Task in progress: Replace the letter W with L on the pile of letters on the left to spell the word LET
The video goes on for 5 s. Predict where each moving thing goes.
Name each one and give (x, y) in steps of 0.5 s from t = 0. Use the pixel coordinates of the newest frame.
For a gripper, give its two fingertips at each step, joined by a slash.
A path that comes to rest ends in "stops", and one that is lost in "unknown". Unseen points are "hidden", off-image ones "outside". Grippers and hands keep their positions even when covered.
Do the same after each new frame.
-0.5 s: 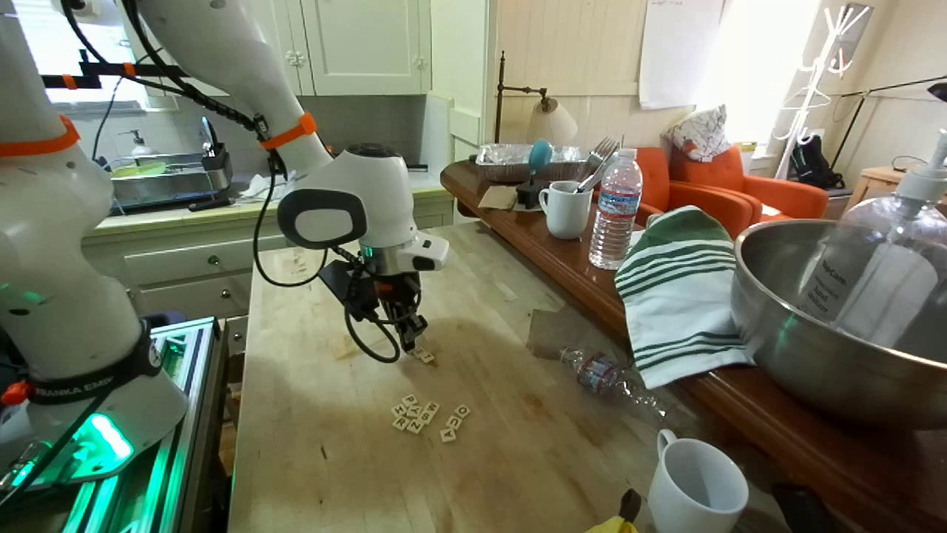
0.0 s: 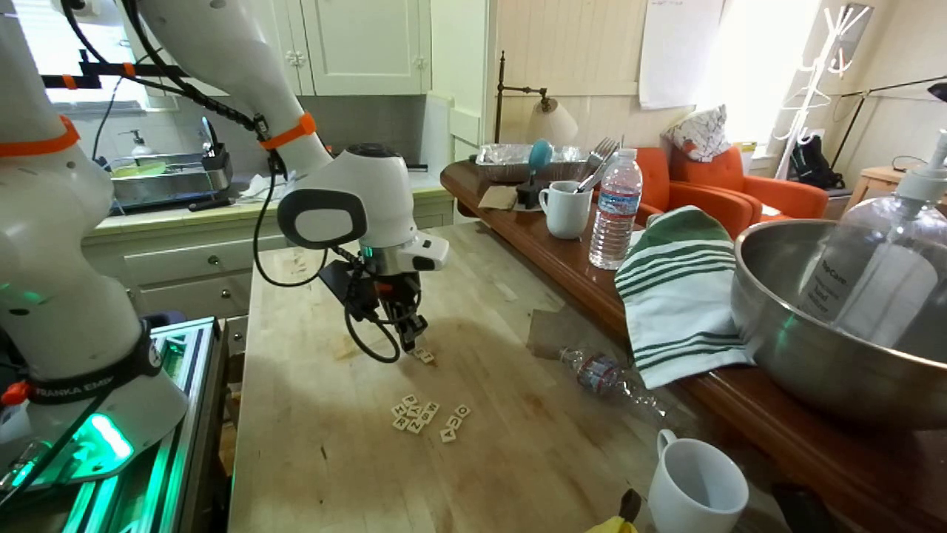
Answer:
gripper: (409, 348)/(409, 347) (409, 348)/(409, 347) (409, 348)/(409, 347) (410, 348)/(410, 347) (411, 348)/(411, 347) (411, 348)/(411, 347) (411, 348)/(411, 347) (413, 345)/(412, 345) (418, 339)/(417, 338) (422, 336)/(416, 330) (426, 337)/(407, 317)

